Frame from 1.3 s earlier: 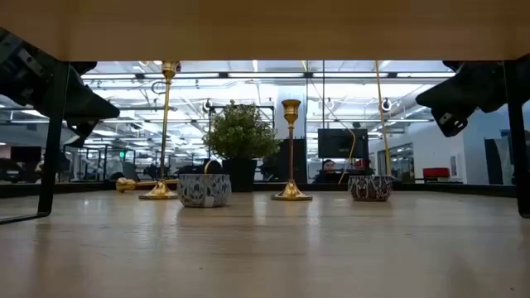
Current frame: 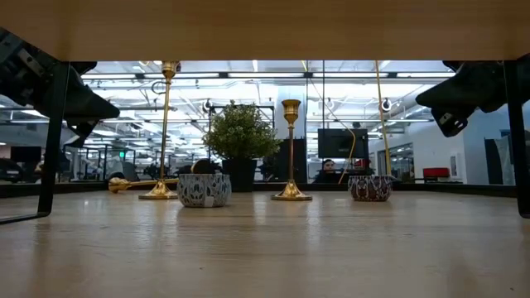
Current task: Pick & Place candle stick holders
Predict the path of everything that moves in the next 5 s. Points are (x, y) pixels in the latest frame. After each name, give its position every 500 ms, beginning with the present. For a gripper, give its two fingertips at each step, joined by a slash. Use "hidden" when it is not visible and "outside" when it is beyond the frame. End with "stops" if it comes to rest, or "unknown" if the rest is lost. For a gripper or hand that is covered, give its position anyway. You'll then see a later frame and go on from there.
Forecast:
right gripper: (417, 102)/(416, 98) (412, 92)/(412, 89) (408, 83)/(408, 79) (404, 74)/(404, 70) (396, 82)/(396, 79) (397, 85)/(397, 82) (397, 88)/(397, 84) (397, 89)/(397, 85) (397, 89)/(397, 86) (397, 89)/(397, 86) (397, 81)/(397, 77)

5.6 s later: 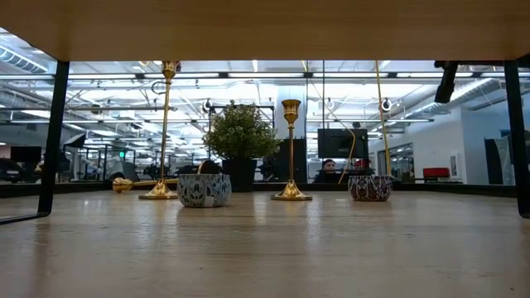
right gripper: (396, 43)/(397, 40) (386, 54)/(387, 50) outside outside outside outside outside outside outside (364, 33)/(370, 4) (365, 70)/(368, 28)

